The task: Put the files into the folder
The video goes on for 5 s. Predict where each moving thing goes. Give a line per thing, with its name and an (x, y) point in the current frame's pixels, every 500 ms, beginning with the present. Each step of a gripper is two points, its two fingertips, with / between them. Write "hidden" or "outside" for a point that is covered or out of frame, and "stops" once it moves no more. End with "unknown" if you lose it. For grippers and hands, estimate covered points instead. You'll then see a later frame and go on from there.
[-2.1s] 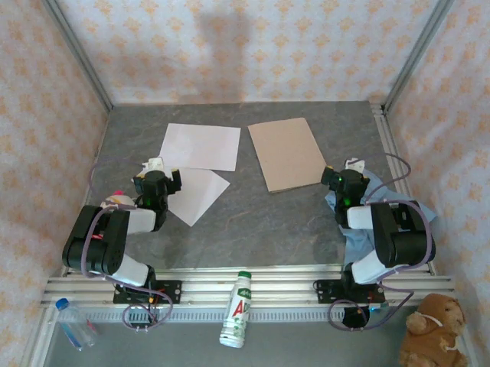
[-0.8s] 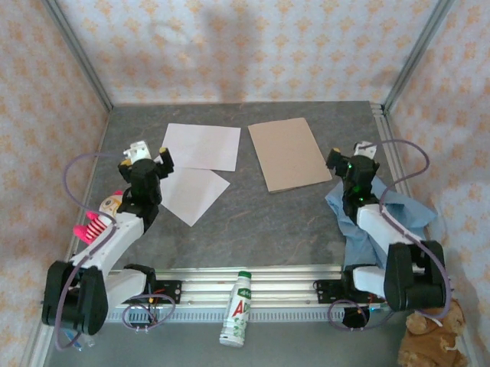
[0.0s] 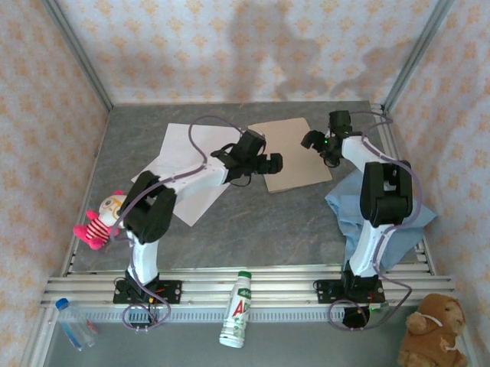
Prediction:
brown cardboard folder: (289, 154) (287, 155) (283, 156) (279, 158) (279, 158) (279, 158) (277, 158) (277, 159) (279, 158) (283, 157) (292, 157)
left gripper: (269, 157)/(269, 170) (274, 163)/(272, 176) (269, 161)/(268, 174) (260, 158)/(259, 170) (257, 157)/(256, 170) (257, 160)/(256, 172) (255, 162)/(254, 173) (254, 163)/(252, 175) (257, 165)/(255, 177) (262, 167)/(260, 180) (249, 165)/(246, 178)
right gripper: (312, 144)/(325, 158) (308, 149)/(318, 162) (303, 155)/(312, 168) (303, 158)/(312, 173) (307, 160)/(316, 175) (305, 164)/(313, 179) (303, 166)/(311, 179) (301, 169)/(310, 183) (300, 167)/(308, 178) (300, 163)/(306, 169) (298, 157)/(303, 161)

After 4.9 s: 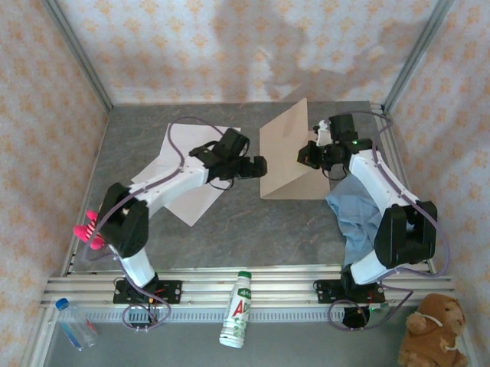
brown cardboard folder: (291, 156) (296, 159) (296, 161) (295, 161) (289, 161) (286, 161) (276, 164) (270, 170) stops
left gripper: (255, 162)/(253, 176) (223, 175)/(221, 189) (211, 167)/(211, 182) (207, 164)/(211, 179) (212, 169)/(214, 183) (210, 167)/(212, 182) (198, 165)/(201, 180) (185, 162)/(190, 176) (166, 164)/(168, 179) (153, 184)/(143, 207) (152, 185)/(139, 212)
right gripper: (299, 158)/(305, 162) (292, 153)/(296, 157) (275, 154)/(279, 158) (257, 149)/(263, 154) (240, 146)/(255, 154) (238, 150)/(253, 158) (230, 167)/(240, 169) (223, 147)/(237, 153) (218, 155)/(232, 163) (187, 184)/(198, 190) (180, 188)/(191, 194)

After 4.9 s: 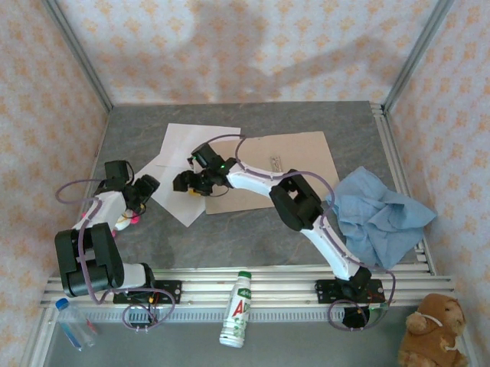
white paper sheet: (179, 184) (178, 189) (177, 194) (177, 196) (177, 197) (178, 198) (176, 198) (172, 200) (168, 201) stops
left gripper: (152, 184)/(139, 212) (153, 186)/(140, 211) (154, 187)/(142, 211) (154, 186)/(142, 210) (155, 184)/(141, 209) (155, 180)/(140, 205) (157, 178)/(141, 201) (161, 182)/(145, 202) (166, 186)/(150, 202) (162, 181)/(141, 200) (151, 183)/(131, 204)
right gripper: (181, 187)/(191, 193) (178, 191)/(189, 196) (176, 194)/(186, 200) (170, 205)/(180, 210) (163, 215)/(173, 220) (168, 209)/(178, 215) (181, 189)/(192, 194) (185, 180)/(195, 186) (188, 172)/(199, 178) (185, 175)/(195, 182) (183, 180)/(193, 187)

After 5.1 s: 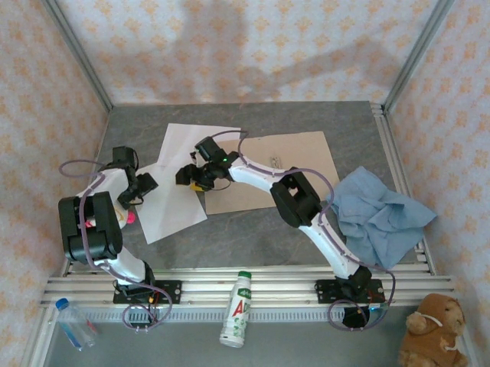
white paper sheet: (166, 201) (166, 201) (166, 201) (166, 201) (172, 199) (174, 198) (173, 199) (172, 198) (171, 199) (170, 196) (161, 185)
left gripper: (149, 183)/(129, 205) (149, 188)/(130, 209) (149, 188)/(130, 209) (147, 189)/(131, 209) (153, 188)/(139, 207) (156, 186)/(138, 207) (156, 186)/(137, 207) (158, 187)/(139, 209) (155, 189)/(142, 208) (150, 195)/(146, 201) (150, 182)/(147, 186)
right gripper: (182, 181)/(193, 188) (181, 181)/(191, 188) (182, 180)/(194, 186) (183, 182)/(196, 188) (183, 184)/(197, 189) (182, 185)/(196, 190) (180, 189)/(192, 194) (178, 188)/(189, 194) (178, 187)/(188, 194) (183, 175)/(197, 182) (209, 163)/(220, 174)

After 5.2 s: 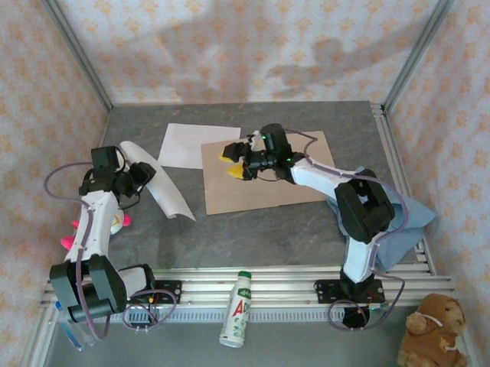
white paper sheet: (157, 180) (180, 170) (203, 160) (226, 149) (229, 152) (231, 155) (235, 158) (241, 154) (247, 150) (255, 145) (259, 142)
left gripper: (149, 177)/(148, 180) (171, 164)/(170, 167) (194, 150)/(192, 153) (216, 136)/(214, 139) (218, 139)/(215, 142) (220, 140)/(214, 146) (219, 144)/(201, 159) (209, 158)/(191, 173) (198, 172)/(180, 187) (192, 180)/(173, 195) (193, 181)/(173, 195)
right gripper: (220, 158)/(229, 171) (230, 151)/(236, 167) (240, 145)/(243, 162) (250, 138)/(250, 158) (248, 143)/(250, 158) (241, 154)/(244, 158) (240, 162)/(242, 164) (246, 155)/(248, 157) (252, 147)/(254, 149) (256, 143)/(258, 144) (259, 142)/(261, 143)

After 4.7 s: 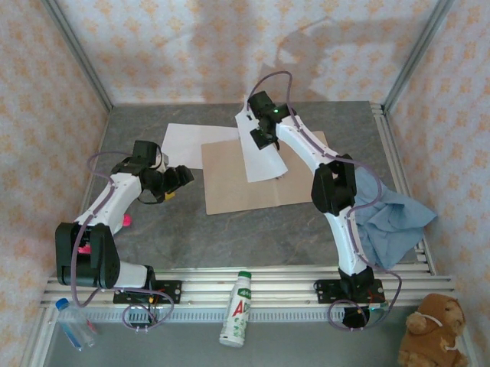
white paper sheet: (260, 143) (258, 141) (261, 148) (261, 148) (263, 148) (264, 151) (263, 153) (262, 155) (260, 160) (258, 161) (254, 163)
right gripper: (257, 142)/(260, 144) (260, 141)/(262, 143) (261, 150)/(263, 151) (263, 150)/(266, 152) (266, 152)/(268, 153) (267, 155)/(269, 157) (269, 157)/(271, 159) (270, 157)/(272, 159) (270, 159)/(272, 160) (268, 159)/(270, 160) (266, 161)/(268, 163)

